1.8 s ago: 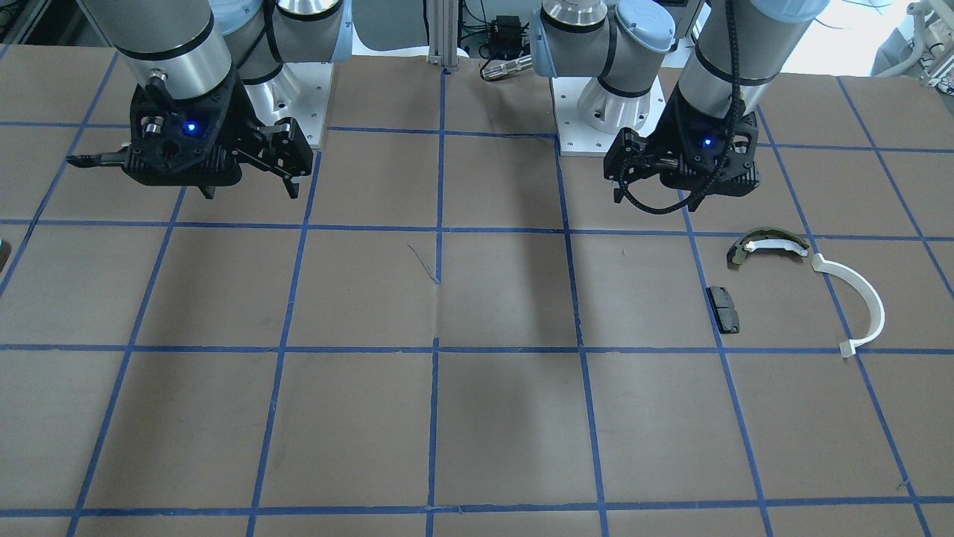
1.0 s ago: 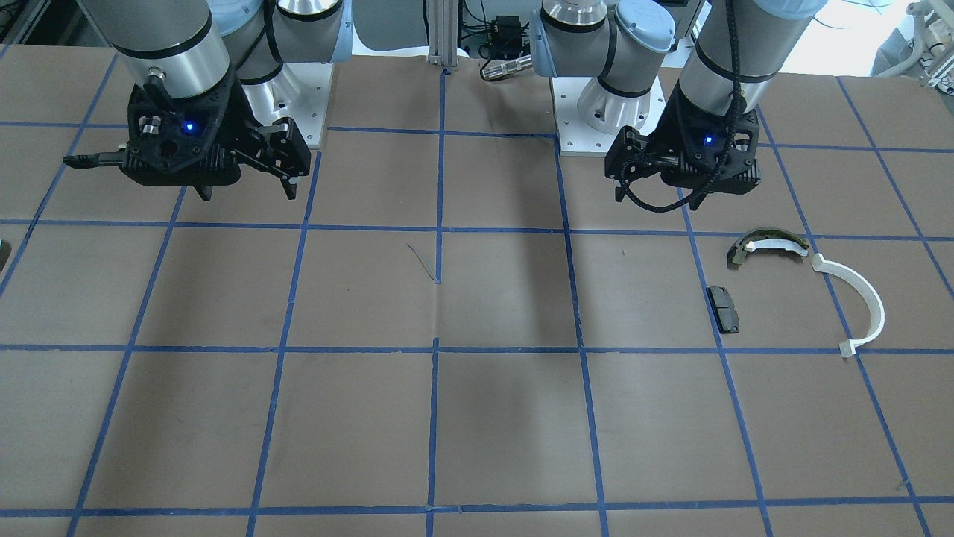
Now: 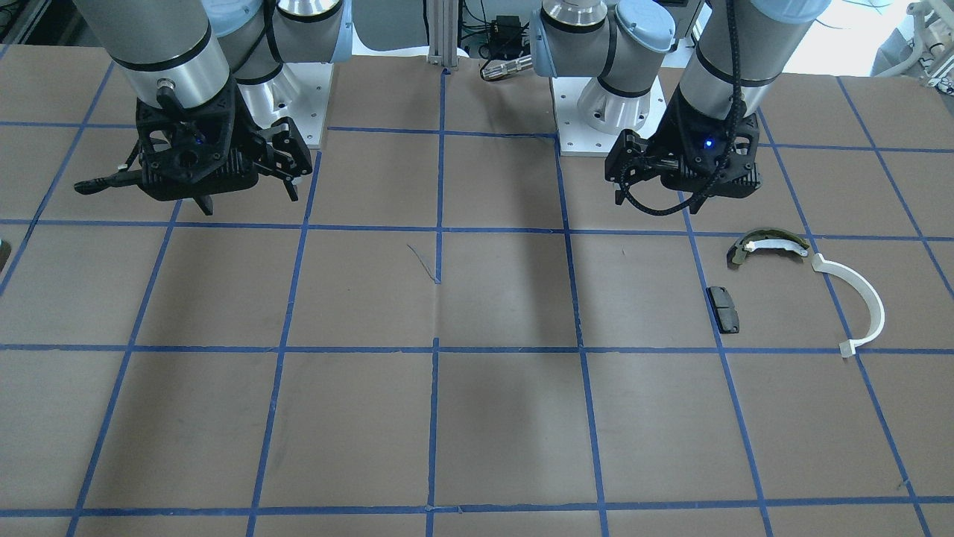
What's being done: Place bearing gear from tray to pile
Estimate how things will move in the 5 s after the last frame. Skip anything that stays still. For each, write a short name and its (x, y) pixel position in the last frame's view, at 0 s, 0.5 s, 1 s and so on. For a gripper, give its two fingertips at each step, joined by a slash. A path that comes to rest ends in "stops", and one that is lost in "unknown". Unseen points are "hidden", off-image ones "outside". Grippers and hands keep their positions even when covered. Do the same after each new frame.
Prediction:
robot's right gripper: (291, 195)/(214, 207) (272, 213)/(190, 221) (153, 223)/(68, 220) (4, 225)/outside outside outside outside outside outside outside outside

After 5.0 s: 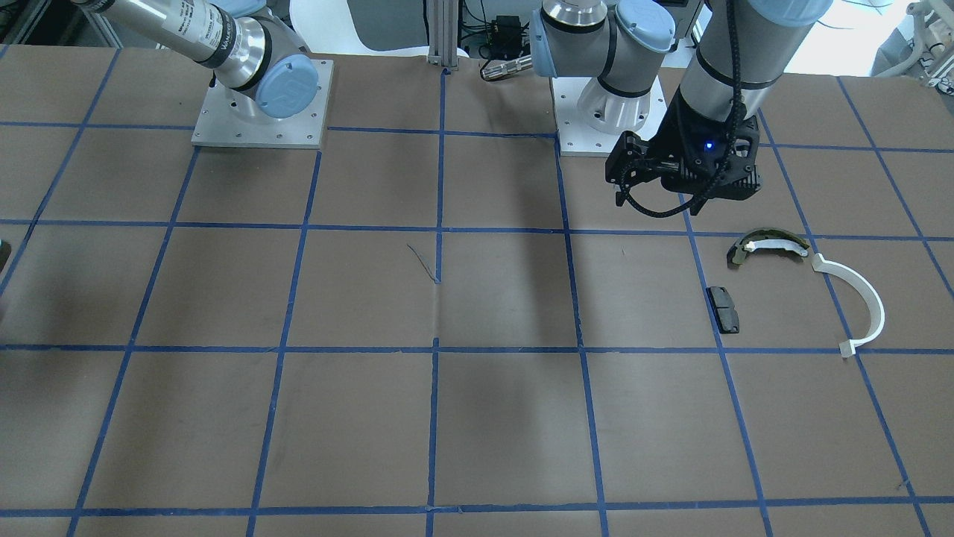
robot's left gripper: (687, 211)/(620, 203) (687, 213)/(620, 204) (687, 213)/(620, 204) (687, 213)/(620, 205) (684, 214)/(618, 206) (685, 217)/(618, 208) (684, 217)/(618, 209) (683, 221)/(618, 213) (679, 228)/(614, 220) (632, 253)/(571, 246) (564, 278)/(508, 269)
robot's right gripper: outside outside outside (37, 318)/(21, 320) (191, 331)/(174, 332) (368, 308)/(354, 308) (478, 283)/(465, 282) (502, 285)/(469, 281) (462, 314)/(406, 314) (295, 358)/(236, 352) (114, 357)/(45, 360)

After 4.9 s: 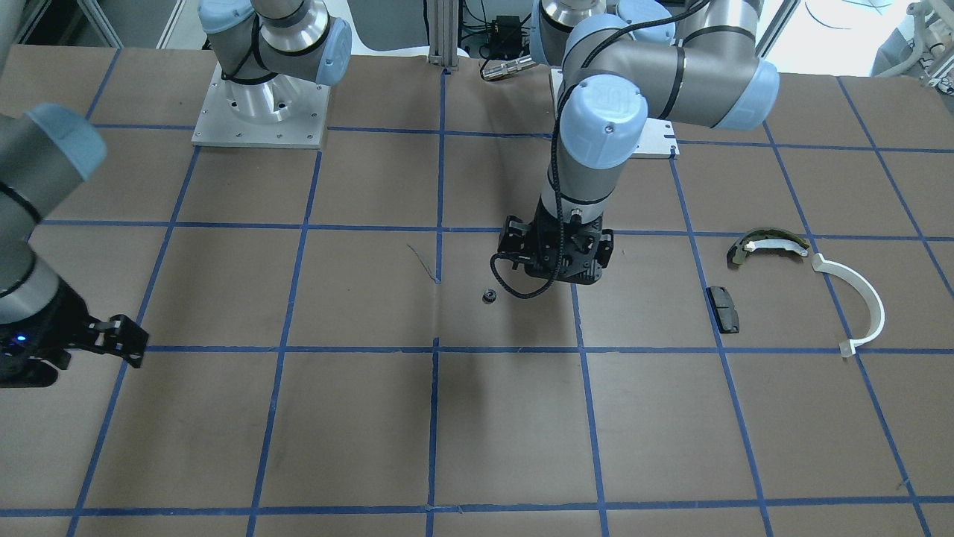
robot's left gripper: (576, 273)/(519, 264) (531, 293)/(479, 284) (517, 299)/(468, 290) (509, 301)/(475, 295) (504, 303)/(480, 298) (511, 310)/(499, 307) (605, 334)/(591, 333) (745, 332)/(732, 332) (791, 306)/(779, 307) stops
robot's right gripper: (145, 361)/(78, 362) (20, 334)/outside outside outside outside outside outside outside outside outside (35, 360)/(18, 361)

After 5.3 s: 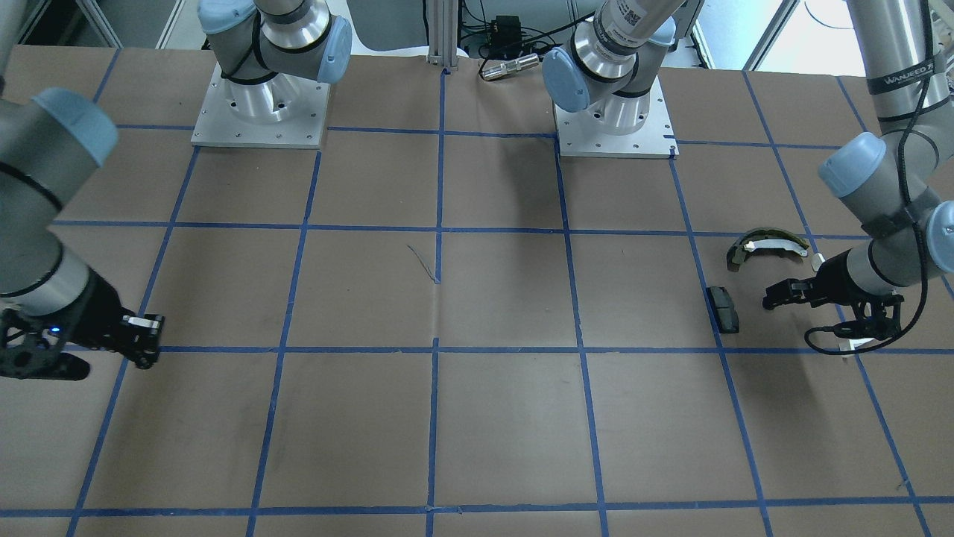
robot's left gripper: (806, 304)/(766, 305) (825, 312)/(776, 313) (798, 326)/(744, 328) (757, 329)/(701, 329) (715, 333)/(658, 333) (639, 329)/(581, 329) (563, 322)/(506, 317) (510, 327)/(456, 319) (487, 329)/(438, 321) (479, 316)/(438, 309) (475, 312)/(441, 306)
robot's right gripper: (158, 353)/(142, 353) (336, 328)/(322, 325) (432, 308)/(419, 306) (453, 301)/(440, 299) (460, 312)/(422, 308) (414, 315)/(354, 312) (342, 269)/(273, 268) (279, 223)/(205, 224) (268, 190)/(191, 195) (255, 192)/(178, 192) (254, 199)/(178, 199)

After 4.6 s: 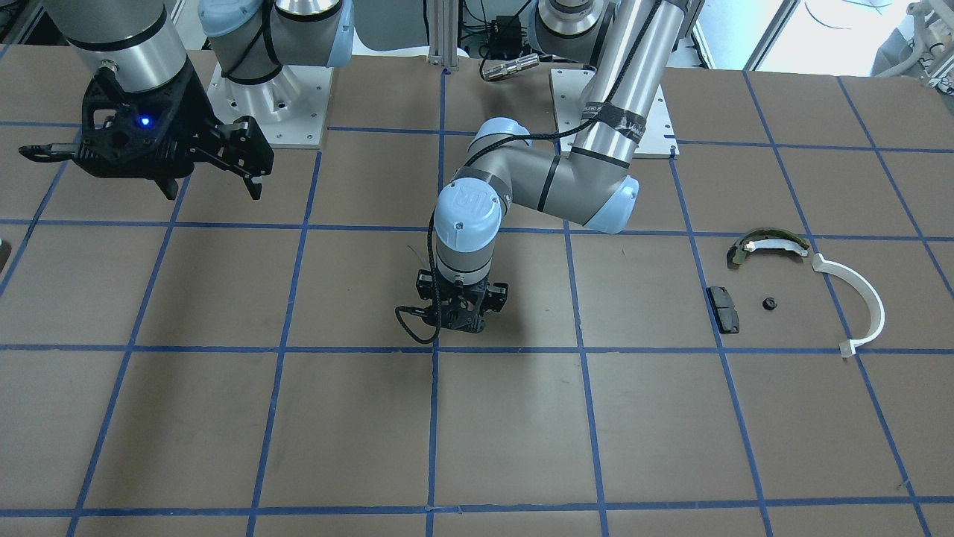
robot's left gripper: (479, 312)/(441, 306) (473, 313)/(439, 307) (469, 313)/(442, 308) (465, 315)/(452, 313) (522, 335)/(509, 334) (668, 344)/(655, 345) (793, 313)/(781, 314) (801, 300)/(790, 300) (797, 304)/(786, 303) (796, 304)/(784, 304) (816, 304)/(778, 304)

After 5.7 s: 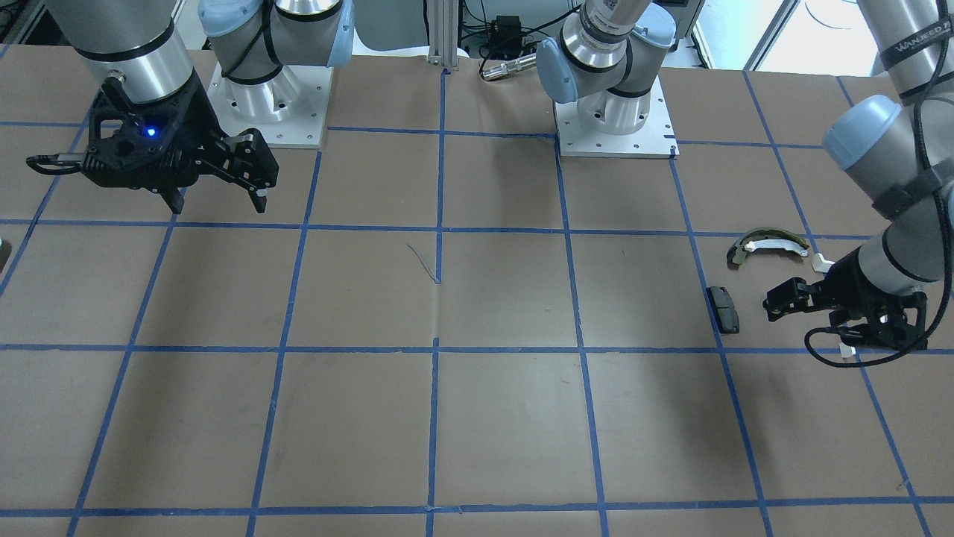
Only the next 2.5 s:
robot's left gripper: (824, 321)/(768, 316) (746, 303)/(683, 297) (679, 254)/(612, 240) (662, 216)/(595, 199) (671, 196)/(603, 183) (674, 196)/(607, 183)

